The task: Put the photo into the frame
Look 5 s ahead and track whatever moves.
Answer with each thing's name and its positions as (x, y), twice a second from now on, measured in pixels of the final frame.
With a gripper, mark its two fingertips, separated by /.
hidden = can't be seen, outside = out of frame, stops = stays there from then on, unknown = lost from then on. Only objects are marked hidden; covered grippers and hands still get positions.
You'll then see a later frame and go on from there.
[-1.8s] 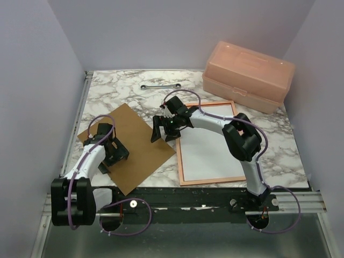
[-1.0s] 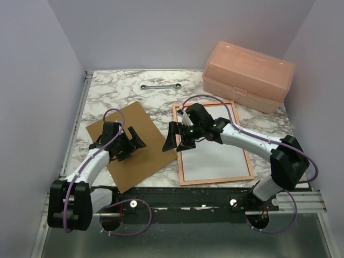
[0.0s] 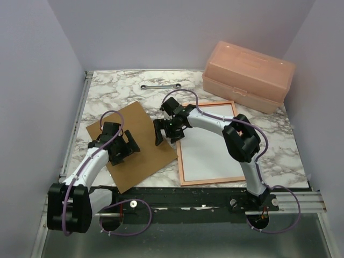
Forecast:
brown backing board: (132, 144) (132, 144) (130, 142) (146, 142) (165, 150) (164, 149) (162, 144) (167, 136) (184, 122) (181, 122) (171, 125)
robot's left gripper: (123, 160)/(139, 150) (125, 160)/(141, 150) (129, 155)/(144, 147) (130, 150)/(145, 142) (131, 152)/(146, 144) (134, 151)/(148, 144) (139, 144)/(153, 139) (140, 132)/(152, 128) (142, 135)/(157, 130) (144, 138)/(159, 133) (144, 137)/(159, 132)
robot's right gripper: (157, 144)/(171, 142) (158, 144)/(168, 147) (163, 146)/(163, 146) (180, 148)/(180, 148) (194, 157)/(207, 158) (191, 152)/(200, 154) (190, 154)/(191, 154) (192, 131)/(192, 131) (207, 116)/(207, 116) (193, 118)/(193, 118) (174, 121)/(185, 119)

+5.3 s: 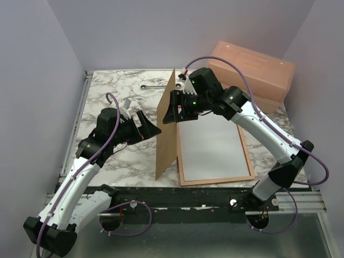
brown backing board: (167, 126) (158, 125) (151, 125) (143, 129) (141, 132) (143, 130) (138, 127) (133, 123) (132, 122) (134, 122) (148, 124)
pink wooden picture frame: (210, 142) (210, 142) (210, 142) (210, 142) (210, 142) (210, 142) (210, 142) (206, 143) (199, 146) (193, 148) (193, 148)
robot's left gripper: (146, 135)/(161, 130) (143, 133)/(157, 130) (136, 134)/(152, 131) (127, 136)/(142, 129) (124, 139)/(139, 132) (129, 139)/(133, 137) (126, 137)/(126, 136) (116, 133)/(117, 132) (116, 136)/(117, 135) (117, 136)/(118, 136) (132, 135)/(132, 135)
robot's right gripper: (164, 121)/(175, 120) (150, 117)/(160, 118) (141, 115)/(150, 117) (140, 118)/(146, 121) (161, 121)/(169, 123) (173, 131)/(185, 133) (180, 151)/(194, 151) (167, 154)/(173, 154) (155, 158)/(161, 159) (161, 149)/(173, 149) (199, 137)/(211, 141)

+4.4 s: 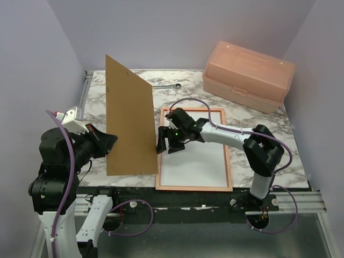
brown backing board: (131, 121) (146, 124) (160, 127) (170, 132) (172, 131) (171, 133) (174, 137) (177, 140) stops
pink wooden picture frame: (193, 148) (193, 148) (193, 148) (184, 148) (179, 147) stops
robot's left gripper: (116, 135)/(117, 135) (129, 135)/(129, 135) (140, 135)/(140, 135) (147, 138)/(147, 138) (148, 137)/(149, 137) (149, 140)/(149, 139) (154, 144)/(154, 143) (155, 145)/(155, 145) (155, 147)/(156, 146) (157, 147)/(157, 146) (153, 153)/(158, 149)
robot's right gripper: (157, 152)/(169, 152) (192, 139)/(205, 142) (218, 137)/(232, 144) (210, 142)/(222, 149) (202, 138)/(213, 145) (207, 136)/(220, 143) (207, 142)/(218, 150) (205, 144)/(214, 152) stops

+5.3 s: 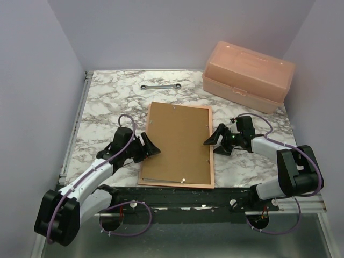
robot's left gripper: (150, 156)/(160, 150) (145, 159)/(160, 155) (140, 156)/(158, 153) (137, 161)/(155, 156) (137, 161)/(146, 158) (139, 161)/(145, 159) (141, 161)/(146, 159) (141, 160)/(145, 158) (142, 160)/(146, 158) (142, 161)/(148, 158) (145, 161)/(152, 158)
robot's right gripper: (205, 143)/(213, 151) (205, 143)/(213, 151) (205, 145)/(214, 152) (207, 145)/(218, 151) (188, 165)/(198, 166) (179, 177)/(189, 178) (176, 181)/(183, 181) (172, 181)/(179, 183) (161, 172)/(167, 175) (169, 156)/(175, 159) (208, 146)/(216, 150)

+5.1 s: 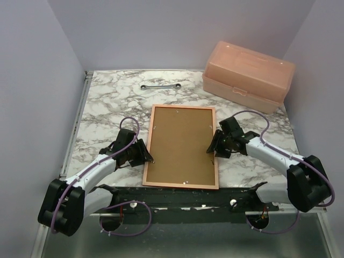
brown backing board: (182, 146) (183, 146) (185, 146) (180, 145) (176, 145) stops
pink wooden picture frame: (182, 146) (183, 146) (185, 146) (180, 146) (176, 145) stops
robot's left gripper: (146, 161)/(152, 158) (145, 162)/(154, 158) (143, 161)/(153, 156) (145, 160)/(153, 156) (138, 162)/(148, 158) (137, 162)/(147, 159) (137, 162)/(147, 158) (137, 162)/(148, 157) (136, 161)/(149, 156) (138, 161)/(148, 158) (141, 160)/(144, 159)
robot's right gripper: (208, 151)/(216, 154) (202, 149)/(213, 153) (215, 149)/(229, 154) (206, 151)/(220, 155) (197, 151)/(212, 153) (203, 158)/(218, 159) (204, 160)/(213, 160) (209, 160)/(211, 160) (201, 160)/(216, 162) (198, 159)/(212, 162) (198, 159)/(212, 161)

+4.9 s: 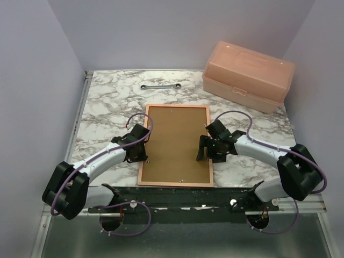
brown backing board: (176, 145) (176, 145) (176, 145) (176, 145) (176, 145) (175, 145) (174, 145) (172, 144) (164, 142) stops
pink wooden picture frame: (176, 145) (176, 145) (176, 145) (176, 145) (176, 145) (175, 145) (174, 145) (172, 144) (164, 142) stops
robot's left gripper: (141, 160)/(144, 159) (139, 160)/(146, 159) (139, 161)/(149, 159) (141, 161)/(146, 160) (141, 161)/(146, 160) (140, 163)/(146, 162) (140, 163)/(143, 163) (139, 167)/(150, 166) (155, 181)/(167, 180) (159, 177)/(175, 174) (157, 163)/(170, 158)
robot's right gripper: (198, 159)/(212, 161) (198, 159)/(212, 161) (197, 159)/(212, 162) (198, 159)/(212, 161) (198, 158)/(212, 161) (197, 157)/(211, 161) (197, 157)/(211, 161) (194, 153)/(209, 157) (184, 126)/(201, 127) (200, 139)/(217, 142) (199, 159)/(215, 163)

